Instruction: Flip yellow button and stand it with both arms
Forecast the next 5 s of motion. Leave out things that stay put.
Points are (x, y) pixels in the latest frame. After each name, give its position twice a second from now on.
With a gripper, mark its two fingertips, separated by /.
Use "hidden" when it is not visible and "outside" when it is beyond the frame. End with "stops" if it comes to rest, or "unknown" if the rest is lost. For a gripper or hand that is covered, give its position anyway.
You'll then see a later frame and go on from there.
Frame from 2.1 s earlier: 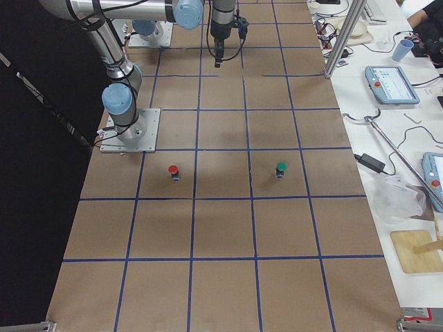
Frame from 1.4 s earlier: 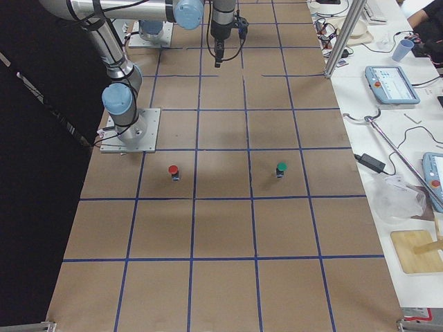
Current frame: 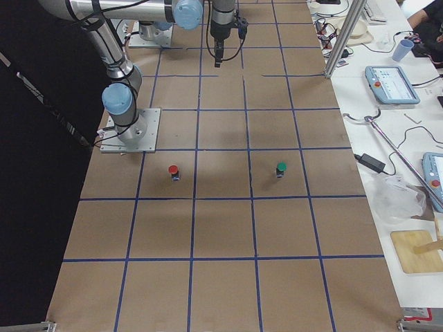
robot's left gripper: outside/(223, 1) outside/(222, 4) outside/(223, 4) (226, 1)/(224, 3) outside (232, 6)/(231, 6) (231, 6)/(229, 3) outside outside stops
robot's right gripper: (217, 52)/(217, 67) (217, 52)/(217, 67) (217, 53)/(217, 67) (217, 53)/(217, 67) (216, 53)/(217, 67) (217, 53)/(216, 67) (220, 34)/(211, 49) (229, 20)/(214, 34) (238, 8)/(219, 17) (247, 6)/(226, 11) outside/(221, 3)

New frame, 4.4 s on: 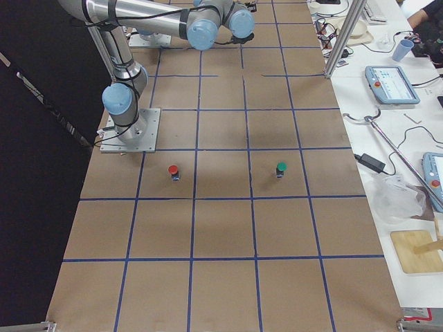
robot's left gripper: outside outside outside outside outside outside outside outside outside (226, 6)/outside (234, 0)/(234, 3)
robot's right gripper: (246, 6)/(225, 11) (243, 1)/(223, 5) outside/(219, 1) outside outside outside outside outside outside/(230, 0) (240, 21)/(231, 24) (223, 51)/(218, 58)

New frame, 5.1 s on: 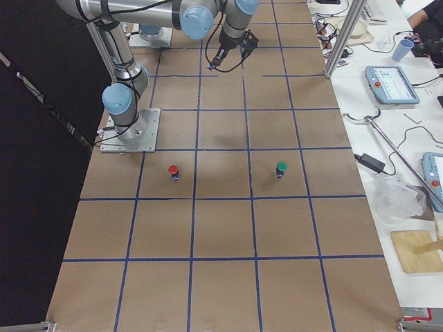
yellow push button: (213, 65) (221, 94) (229, 123) (232, 139) (232, 153) (233, 165) stops
robot's left gripper: outside/(236, 2) outside outside stops
robot's right gripper: (222, 57)/(218, 63) (231, 81)/(230, 88) (235, 114)/(236, 121) (233, 133)/(234, 141) (234, 147)/(236, 156) (235, 158)/(236, 166) (234, 160)/(236, 168) (234, 161)/(236, 169) (234, 161)/(235, 169) (232, 158)/(235, 172) (229, 151)/(232, 167)

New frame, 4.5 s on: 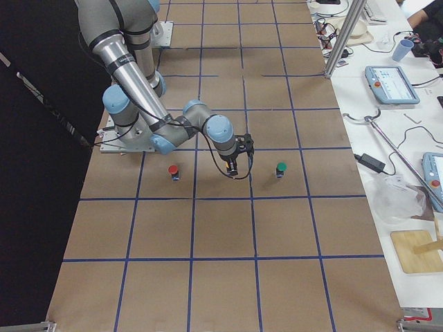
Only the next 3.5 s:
robot's right gripper: (232, 158)/(235, 172) (228, 149)/(231, 166) (220, 107)/(219, 126) (226, 76)/(222, 93) (226, 53)/(224, 67) (222, 49)/(221, 62) stops

